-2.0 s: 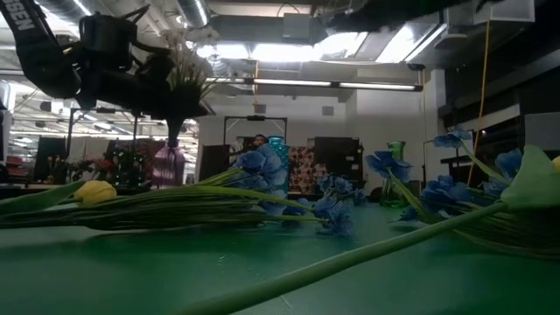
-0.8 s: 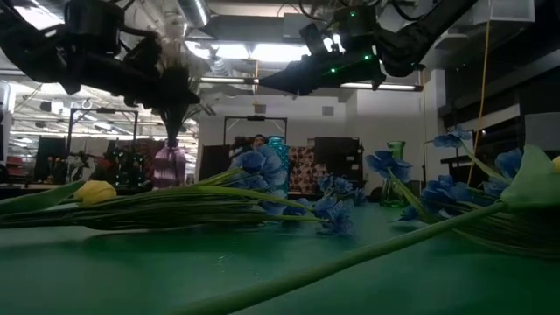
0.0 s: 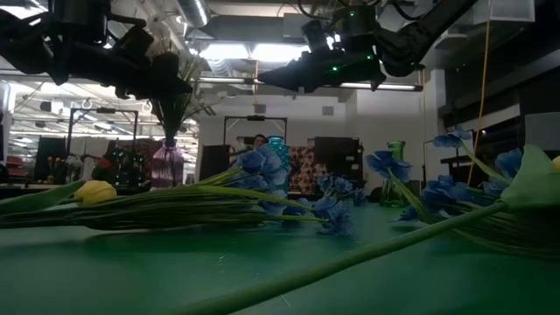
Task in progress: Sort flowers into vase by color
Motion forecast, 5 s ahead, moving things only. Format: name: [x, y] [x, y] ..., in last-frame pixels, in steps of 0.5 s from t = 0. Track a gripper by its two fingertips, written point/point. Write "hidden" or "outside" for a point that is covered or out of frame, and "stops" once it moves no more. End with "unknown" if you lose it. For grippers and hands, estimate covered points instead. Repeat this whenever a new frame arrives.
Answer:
pink glass vase: [167, 169] [167, 169] [167, 169] [165, 169] [159, 169] [146, 169] stops
white flower bunch: [172, 82] [172, 82] [171, 82] [167, 79] [159, 76] [148, 72] stops
robot's left gripper: [179, 94]/[192, 91] [179, 98]/[192, 98] [177, 87]/[190, 88] [163, 64]/[177, 64] [154, 51]/[168, 49] [151, 38]/[164, 32] [157, 58]/[170, 53] [165, 65]/[177, 58] [164, 60]/[176, 51] [168, 60]/[179, 50] [176, 58]/[186, 46]
robot's right gripper: [259, 71]/[262, 70] [261, 82]/[262, 80] [261, 84]/[262, 82] [262, 86]/[263, 84] [262, 86]/[263, 84] [262, 86]/[263, 84] [257, 79]/[257, 77] [205, 76]/[211, 73] [169, 91]/[178, 87] [174, 95]/[190, 90] [169, 103]/[187, 101]

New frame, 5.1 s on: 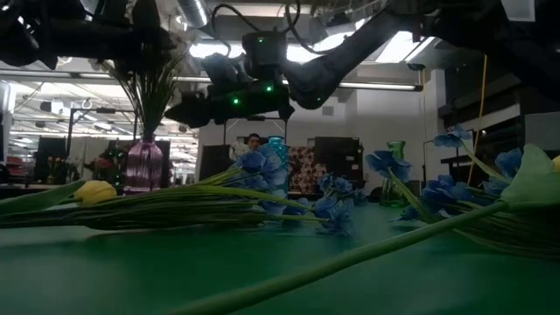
robot's left gripper: [177, 57]/[187, 44] [182, 56]/[191, 43] [183, 50]/[190, 34] [187, 47]/[191, 28] [179, 39]/[184, 20] [159, 15]/outside outside outside outside outside outside
robot's right gripper: [169, 106]/[187, 103] [161, 66]/[180, 66] [153, 67]/[173, 66] [162, 74]/[178, 71] [172, 76]/[174, 76] [174, 81]/[176, 81] [171, 81]/[175, 80] [166, 96]/[178, 92] [171, 100]/[181, 93] [221, 110]/[221, 101] [282, 76]/[276, 69]

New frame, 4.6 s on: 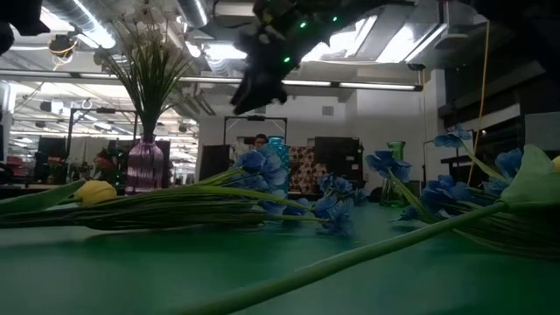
blue flower bunch: [206, 201] [206, 201] [206, 201] [206, 201] [206, 201] [206, 201] [206, 201] [206, 201] [212, 201] [232, 147] [258, 59]
robot's left gripper: outside outside outside [204, 108]/[214, 87] [214, 142]/[208, 122] [150, 136]/[126, 97] [104, 153]/[82, 114] [73, 227]/[42, 220] [79, 244]/[58, 247] [113, 211]/[112, 211] [235, 38]/[235, 38]
robot's right gripper: [235, 108]/[233, 99] [291, 65]/[285, 59] [327, 26]/[323, 19] [337, 20]/[334, 14] [355, 31]/[348, 29] [360, 33]/[352, 32] [350, 28]/[343, 26] [356, 31]/[348, 30] [356, 30]/[348, 30] [357, 31]/[348, 30] [373, 0]/[366, 0]

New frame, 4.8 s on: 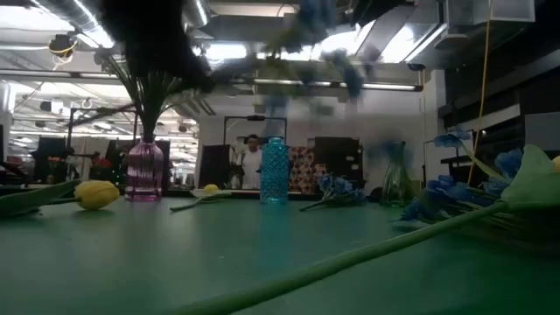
blue flower bunch: [249, 66] [271, 47] [293, 28] [287, 34] [281, 50] [282, 65] [283, 83] [283, 104] [283, 111] stops
robot's left gripper: [204, 92]/[205, 90] [274, 7]/[274, 6] [307, 41]/[308, 41] [280, 57]/[280, 57] [285, 82]/[285, 82] [282, 81]/[282, 81] [282, 94]/[284, 94] [279, 107]/[288, 107] [266, 105]/[284, 110] [279, 110]/[299, 110] [320, 147]/[339, 144]
robot's right gripper: [361, 21]/[353, 21] outside outside outside outside outside outside outside stops

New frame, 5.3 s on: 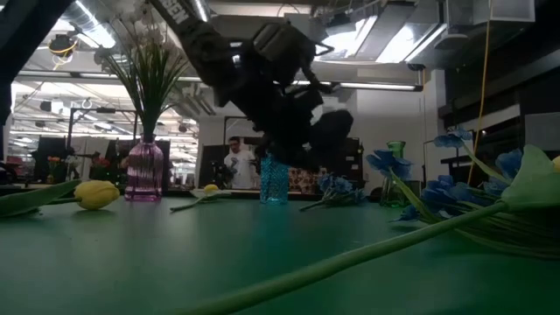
blue flower bunch: [337, 193] [337, 193] [344, 191] [350, 189] [353, 127] [354, 51] [327, 5] [287, 4] [290, 2] stops
robot's left gripper: [320, 170]/[339, 169] [326, 191]/[344, 195] [322, 205]/[331, 206] [327, 201]/[327, 201] [323, 165]/[324, 165] [345, 83]/[346, 82] outside [292, 6]/[292, 5] outside outside outside

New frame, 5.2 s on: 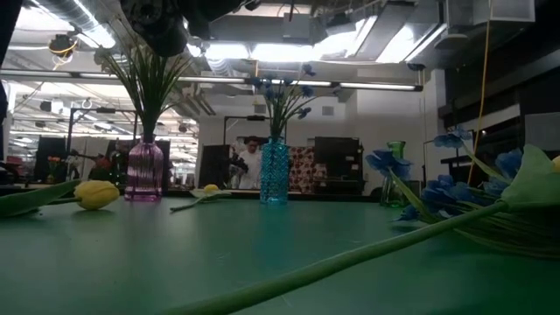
blue flower bunch: [292, 2] [295, 2] [301, 4] [308, 6] [313, 9] [315, 12] [299, 12] [264, 20] [261, 43] [265, 64] [267, 84]
robot's left gripper: outside outside outside [311, 5]/outside [315, 11]/[325, 4] [320, 14]/[321, 14] [304, 11]/[304, 11] [269, 46]/[270, 46] [269, 74]/[270, 74] [272, 92]/[272, 92] [271, 114]/[272, 113]

